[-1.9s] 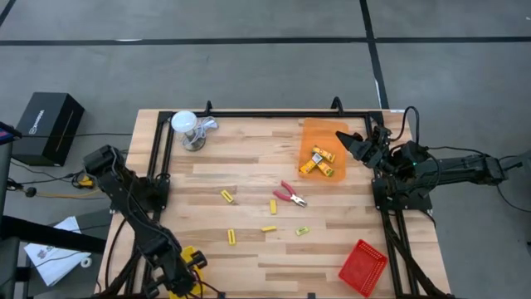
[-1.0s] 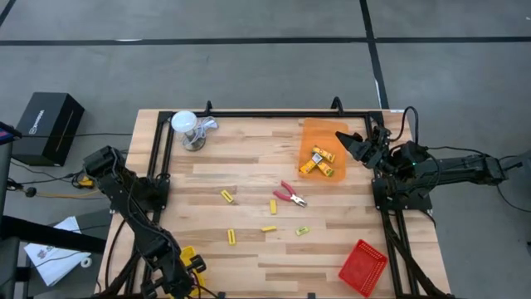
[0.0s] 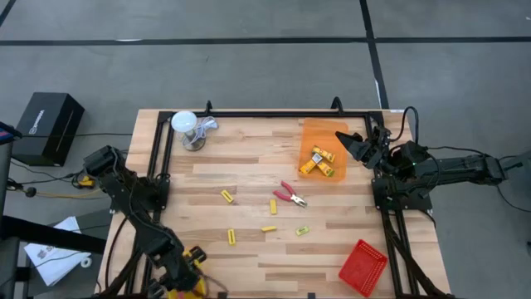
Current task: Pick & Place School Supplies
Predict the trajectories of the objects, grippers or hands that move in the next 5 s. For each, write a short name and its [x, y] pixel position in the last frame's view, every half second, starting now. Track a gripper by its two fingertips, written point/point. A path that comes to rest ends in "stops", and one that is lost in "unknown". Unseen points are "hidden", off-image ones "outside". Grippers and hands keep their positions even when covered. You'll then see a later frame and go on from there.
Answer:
pink-handled pliers: [290, 195] [290, 195] [290, 195] [290, 195] [290, 195] [289, 194] [289, 192] [289, 190] [272, 193] [252, 197] [231, 202]
robot's left gripper: [188, 280]/[180, 288] [234, 227]/[231, 236] [254, 185]/[253, 193] [275, 187]/[273, 195] [277, 187]/[274, 195] [279, 191]/[277, 197] [280, 192]/[278, 198] [279, 191]/[278, 193] [279, 183]/[279, 184] [245, 176]/[245, 176] [225, 210]/[226, 211]

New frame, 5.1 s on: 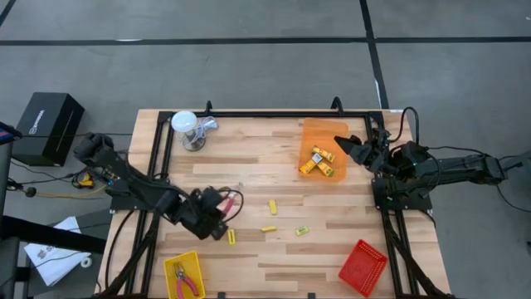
pink-handled pliers: [227, 203] [213, 236] [183, 256] [181, 268] [181, 275] stops
robot's left gripper: [225, 214]/[225, 215] [196, 241]/[196, 242] [169, 254]/[167, 255] [160, 259]/[158, 260] [164, 270]/[163, 271] [170, 269]/[168, 269] [173, 270]/[167, 272] [179, 261]/[174, 265] [221, 190]/[221, 195] [250, 160]/[253, 163] [259, 158]/[262, 161]
robot's right gripper: [340, 142]/[334, 138] [341, 143]/[334, 139] [337, 143]/[330, 140] [335, 144]/[328, 141] [334, 144]/[328, 141] [334, 144]/[328, 141] [334, 144]/[328, 141] [335, 144]/[329, 140] [340, 140]/[333, 136] [321, 148]/[317, 142] [297, 152]/[299, 141]

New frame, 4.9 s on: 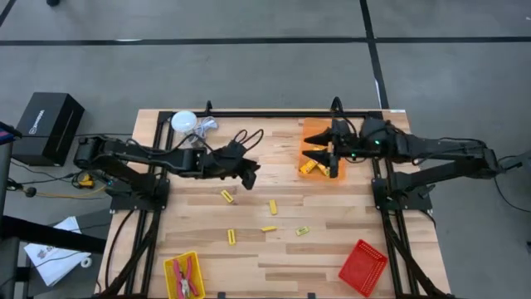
robot's left gripper: [257, 162]/[260, 165] [256, 151]/[259, 154] [231, 138]/[234, 142] [214, 134]/[217, 138] [220, 140]/[222, 144] stops
robot's right gripper: [301, 152]/[303, 141] [278, 159]/[280, 148] [274, 191]/[277, 182] [270, 218]/[272, 207] [267, 224]/[267, 214] [264, 225]/[265, 214] [266, 231]/[265, 221] [267, 230]/[266, 220] [267, 231]/[266, 220] [266, 237]/[265, 227] [263, 227]/[262, 225]

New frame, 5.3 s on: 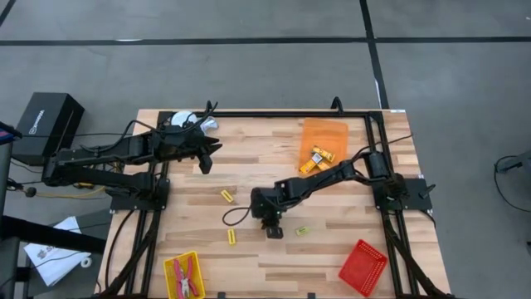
yellow eraser: hidden hidden hidden [350, 266] [358, 274] [358, 275] [356, 273] stops
robot's right gripper: [263, 225]/[263, 224] [261, 208]/[261, 208] [305, 227]/[305, 226] [337, 261]/[337, 260] [349, 273]/[349, 272] [355, 276]/[356, 274] [352, 278]/[359, 269] [333, 263]/[335, 262] [304, 225]/[304, 225] [299, 235]/[299, 235] [296, 233]/[296, 233]

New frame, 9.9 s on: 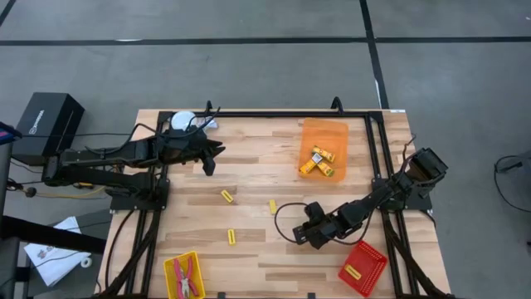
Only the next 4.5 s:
robot's right gripper: [300, 231]/[300, 231] [303, 232]/[303, 232] [305, 236]/[305, 236] [307, 241]/[307, 241] [302, 233]/[302, 233] [302, 235]/[302, 235] [299, 243]/[299, 243] [288, 220]/[288, 220] [277, 203]/[277, 203] [269, 210]/[269, 210]

